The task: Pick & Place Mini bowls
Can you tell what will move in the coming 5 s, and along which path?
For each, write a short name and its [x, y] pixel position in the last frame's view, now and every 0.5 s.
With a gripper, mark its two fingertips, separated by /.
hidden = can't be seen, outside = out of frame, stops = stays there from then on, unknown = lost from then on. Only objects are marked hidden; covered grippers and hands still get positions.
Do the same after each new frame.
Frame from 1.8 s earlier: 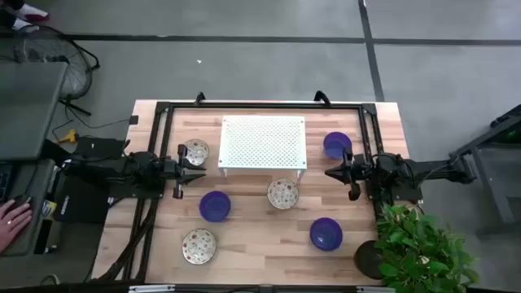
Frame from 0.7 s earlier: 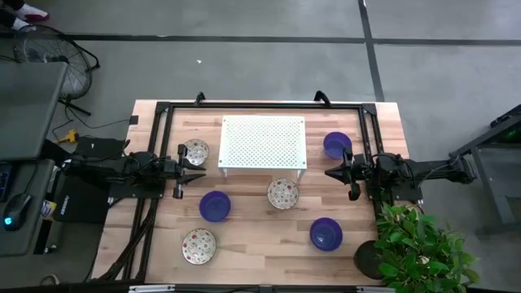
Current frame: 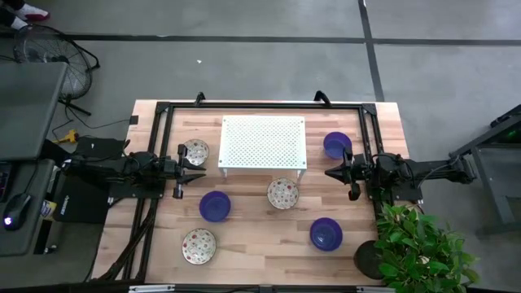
robot's right gripper: [325, 173]/[325, 173] [325, 173]/[325, 173] [325, 173]/[325, 173] [325, 173]/[325, 173] [325, 173]/[325, 173] [325, 173]/[325, 173] [325, 173]/[325, 173] [325, 170]/[325, 170] [328, 155]/[328, 155] [328, 153]/[328, 153] [328, 161]/[330, 159]

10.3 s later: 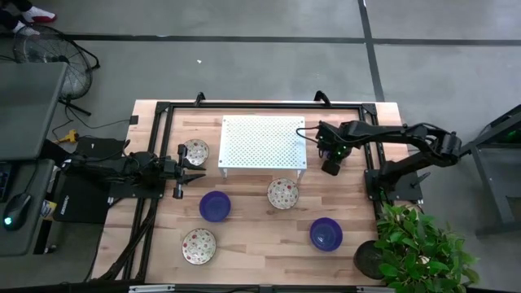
purple bowl: [338, 145] [339, 143] [344, 137] [339, 135] [323, 133] [310, 131] hidden hidden hidden hidden hidden
robot's right gripper: [331, 159]/[331, 159] [332, 157]/[332, 157] [339, 153]/[339, 153] [340, 148]/[340, 148] [332, 150]/[332, 150] [310, 146]/[310, 146] [298, 149]/[298, 149] [295, 154]/[295, 154] [293, 153]/[293, 153] [292, 155]/[292, 153] [291, 154]/[290, 149]

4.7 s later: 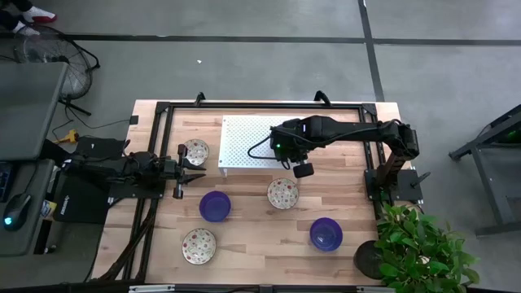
robot's right gripper: [292, 155]/[291, 152] [292, 155]/[291, 148] [305, 165]/[307, 156] [323, 185]/[326, 177] [333, 210]/[335, 202] [335, 224]/[335, 215] [333, 224]/[335, 216] [329, 221]/[333, 214] [326, 223]/[330, 216] [327, 222]/[329, 218] [329, 221]/[329, 221]

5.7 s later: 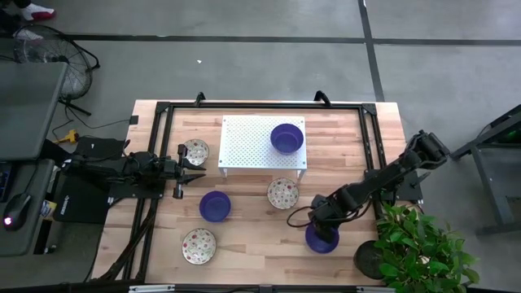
purple bowl: [322, 237] [322, 227] [310, 199] [300, 172] [289, 152] [284, 138] [286, 135] [287, 136] stops
robot's right gripper: [330, 223]/[330, 223] [330, 213]/[330, 213] [322, 187]/[322, 187] [314, 162]/[314, 162] [302, 143]/[302, 143] [297, 134]/[297, 134] [298, 132]/[298, 132] [302, 133]/[302, 133] [303, 133]/[303, 133] [300, 132]/[304, 130] [299, 135]/[301, 134]

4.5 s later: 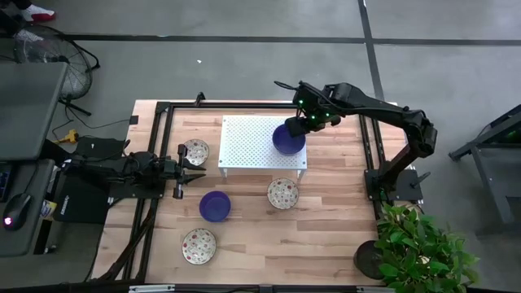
white patterned bowl: [282, 194] [282, 194] [282, 194] [282, 194] [282, 194] [282, 194] [282, 194] [282, 194] [282, 194] [283, 196] [284, 208]
robot's right gripper: [300, 132]/[304, 130] [299, 135]/[301, 134] [299, 155]/[299, 154] [306, 194]/[306, 194] [301, 206]/[300, 203] [296, 209]/[293, 201] [291, 209]/[293, 201] [293, 202]/[299, 199] [290, 199]/[297, 198] [293, 201]/[297, 201] [297, 211]/[297, 211]

